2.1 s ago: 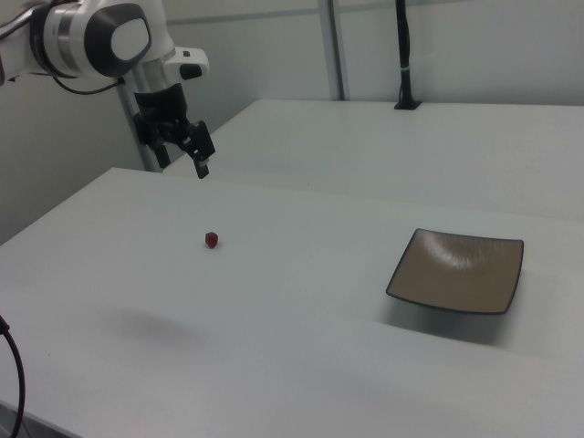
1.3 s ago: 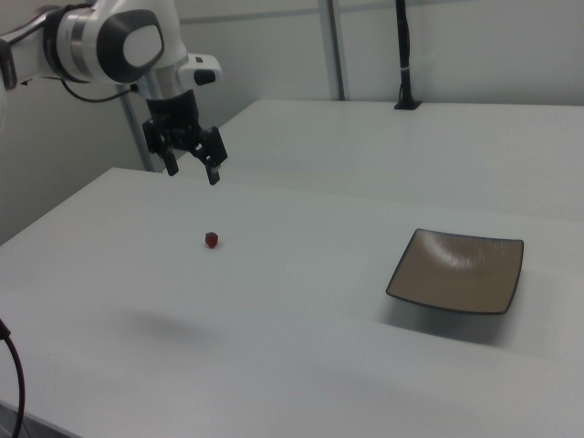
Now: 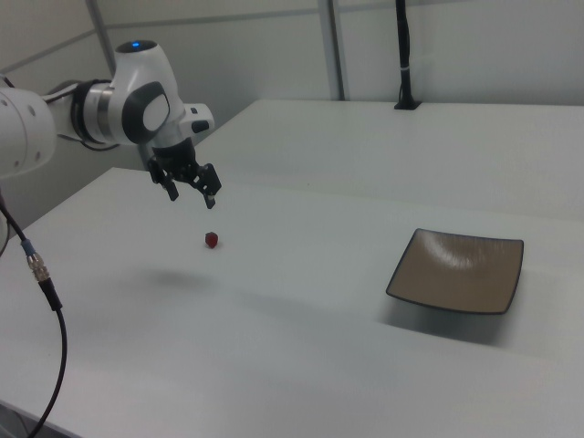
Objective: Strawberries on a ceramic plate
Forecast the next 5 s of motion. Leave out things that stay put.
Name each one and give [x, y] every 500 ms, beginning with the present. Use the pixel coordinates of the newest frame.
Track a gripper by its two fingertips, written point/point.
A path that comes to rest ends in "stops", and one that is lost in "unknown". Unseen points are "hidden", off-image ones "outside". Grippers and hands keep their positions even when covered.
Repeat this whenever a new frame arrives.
red strawberry: [212, 240] [212, 240] [212, 240] [212, 240] [212, 239] [213, 238] [214, 233] [217, 216] [230, 181] [236, 178] [290, 187]
gripper: [211, 207]/[177, 199] [210, 219]/[178, 213] [217, 225]/[185, 219] [228, 233]/[196, 230] [230, 239]/[199, 235] [223, 242]/[207, 241] [221, 237]/[210, 236] [226, 217]/[215, 216] [240, 183]/[229, 182] [244, 183]/[230, 182] [289, 193]/[272, 194]

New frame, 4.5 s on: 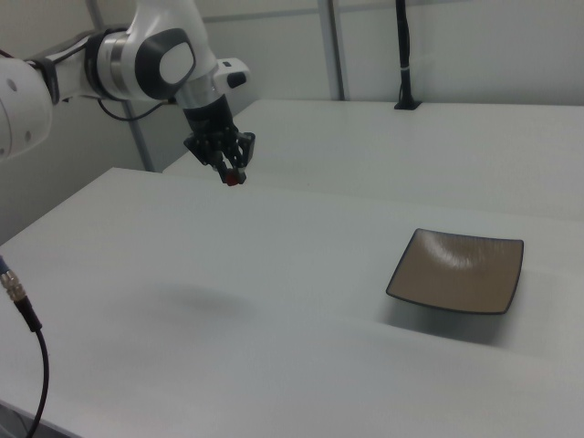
red strawberry: [233, 177] [286, 187] [340, 196] [394, 206] [410, 226] [425, 246] [440, 266] [441, 274] [441, 282] stops
gripper: [243, 182]/[229, 181] [286, 192]/[269, 193] [343, 206]/[325, 208] [407, 208]/[389, 210] [441, 215]/[424, 217] [451, 243]/[435, 245] [452, 259]/[431, 261] [462, 259]/[419, 264] [439, 222]/[391, 227] [355, 197]/[303, 196] [279, 177]/[230, 170]

